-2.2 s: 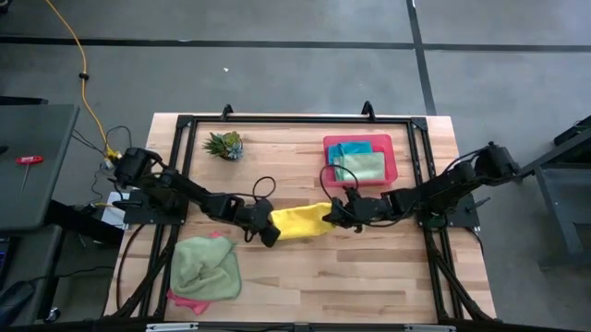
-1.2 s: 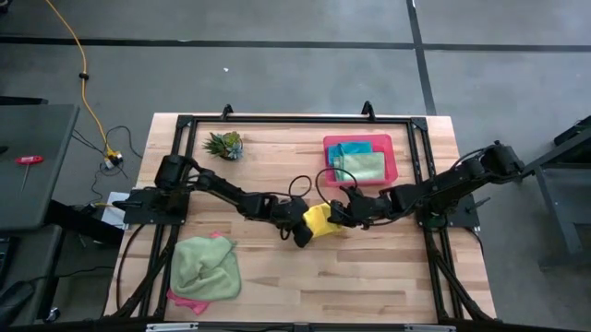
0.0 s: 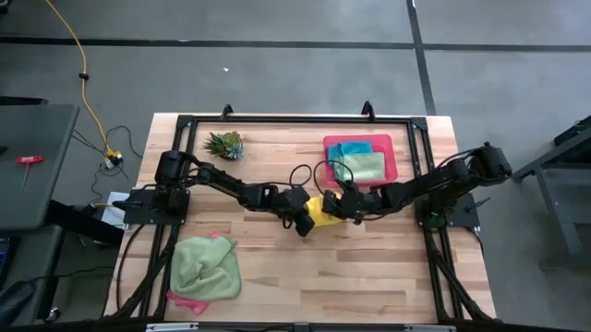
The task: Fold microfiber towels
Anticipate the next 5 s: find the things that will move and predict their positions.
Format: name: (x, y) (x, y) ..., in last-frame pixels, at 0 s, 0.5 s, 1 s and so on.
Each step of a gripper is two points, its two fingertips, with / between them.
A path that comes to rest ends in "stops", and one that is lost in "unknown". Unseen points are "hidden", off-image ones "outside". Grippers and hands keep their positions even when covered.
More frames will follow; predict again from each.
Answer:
robot's left gripper: (311, 218)/(311, 218) (311, 217)/(311, 217) (311, 218)/(311, 218) (311, 216)/(311, 216) (308, 200)/(308, 200) (321, 208)/(321, 208) (329, 212)/(329, 212) (320, 200)/(320, 200) (319, 196)/(319, 196) (319, 212)/(319, 212) (319, 202)/(319, 202)
robot's right gripper: (323, 211)/(323, 211) (320, 210)/(322, 211) (316, 200)/(324, 205) (330, 190)/(338, 189) (333, 191)/(338, 188) (348, 204)/(349, 204) (345, 212)/(345, 212) (342, 217)/(342, 217) stops

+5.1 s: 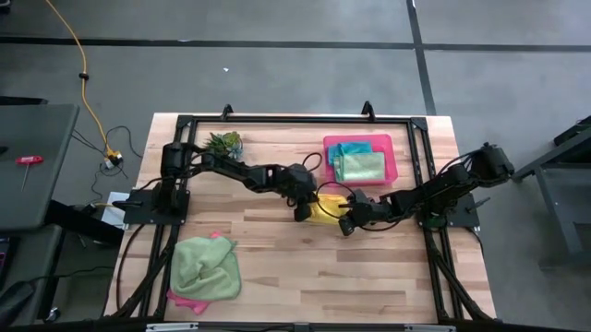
robot's left gripper: (318, 200)/(318, 200) (311, 181)/(311, 181) (324, 200)/(324, 200) (325, 200)/(325, 200) (322, 213)/(322, 213) (305, 222)/(305, 222) (305, 207)/(305, 207) (310, 225)/(310, 225) (315, 215)/(315, 215) (306, 200)/(306, 200) (307, 201)/(307, 201)

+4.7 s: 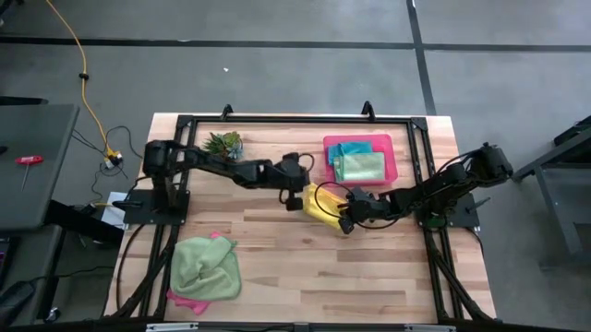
robot's left gripper: (309, 184)/(309, 184) (303, 222)/(303, 222) (316, 211)/(316, 211) (309, 193)/(309, 193) (307, 195)/(307, 195) (315, 221)/(315, 221) (314, 220)/(314, 220) (313, 225)/(313, 225) (317, 207)/(317, 207) stops
robot's right gripper: (340, 214)/(340, 214) (340, 214)/(340, 214) (340, 214)/(340, 214) (340, 214)/(340, 214) (340, 206)/(340, 206) (330, 210)/(330, 210) (326, 212)/(326, 212) (326, 202)/(326, 202) stops

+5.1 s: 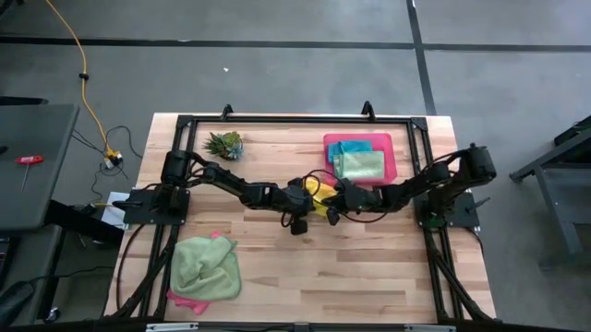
yellow microfiber towel: (319, 197) (320, 198) (321, 198) (322, 198) (321, 198) (321, 198) (320, 198) (319, 197) (321, 199) (332, 198) (346, 169)
robot's left gripper: (314, 209)/(314, 209) (314, 209)/(314, 209) (314, 209)/(314, 209) (316, 201)/(316, 201) (302, 185)/(302, 185) (305, 189)/(305, 189) (301, 198)/(301, 198) (300, 199)/(300, 199) (300, 197)/(300, 197) (292, 177)/(292, 177) (292, 180)/(292, 180)
robot's right gripper: (322, 202)/(322, 202) (320, 193)/(320, 193) (326, 182)/(326, 182) (358, 185)/(358, 185) (358, 208)/(362, 208) (348, 206)/(357, 209) (332, 206)/(342, 209) (329, 202)/(339, 207) (337, 205)/(338, 205) (345, 202)/(345, 202) (363, 169)/(363, 169)

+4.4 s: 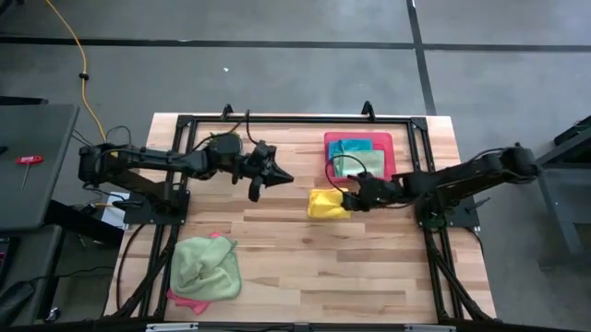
yellow microfiber towel: (330, 204) (344, 175) (357, 146) (345, 139) (351, 146) stops
robot's left gripper: (294, 180)/(294, 180) (292, 179)/(292, 179) (292, 179)/(292, 179) (293, 175)/(293, 175) (293, 171)/(293, 171) (294, 169)/(294, 169) (293, 173)/(293, 173) (292, 176)/(292, 176) (292, 176)/(292, 176) (267, 175)/(267, 175) (251, 208)/(251, 208)
robot's right gripper: (342, 205)/(342, 205) (357, 178)/(357, 178) (369, 147)/(369, 147) (352, 137)/(352, 137) (364, 147)/(364, 147) (369, 149)/(370, 149) (372, 135)/(382, 133) (354, 152)/(355, 152) (343, 154)/(344, 154) (356, 136)/(356, 136) (352, 136)/(352, 136)

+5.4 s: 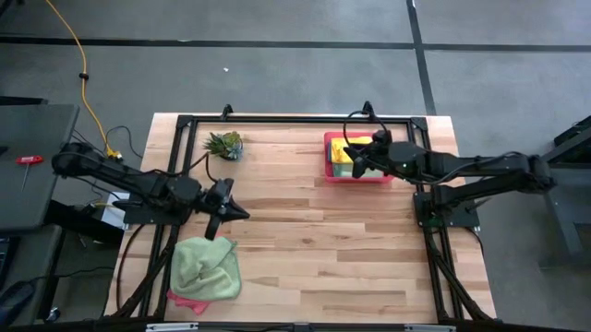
large light green towel: (205, 268) (205, 268) (205, 268) (205, 268) (205, 268) (218, 258) (238, 244) (258, 233) (277, 222) (284, 221) (283, 226)
pink microfiber towel: (196, 276) (196, 276) (196, 276) (196, 276) (196, 276) (204, 267) (209, 262) stops
robot's left gripper: (250, 217)/(250, 217) (250, 213)/(249, 220) (249, 224)/(249, 237) (237, 237)/(240, 247) (231, 243)/(233, 249) (256, 214)/(256, 214) (285, 153)/(285, 153) (287, 173)/(287, 173) (262, 249)/(262, 249) (258, 247)/(258, 247) (247, 264)/(247, 265)
robot's right gripper: (344, 148)/(348, 145) (341, 150)/(348, 145) (342, 152)/(349, 147) (347, 156)/(354, 151) (348, 155)/(356, 149) (348, 155)/(356, 150) (346, 158)/(353, 153) (333, 165)/(340, 159) (332, 167)/(338, 161) (317, 175)/(321, 168) (310, 189)/(314, 182)

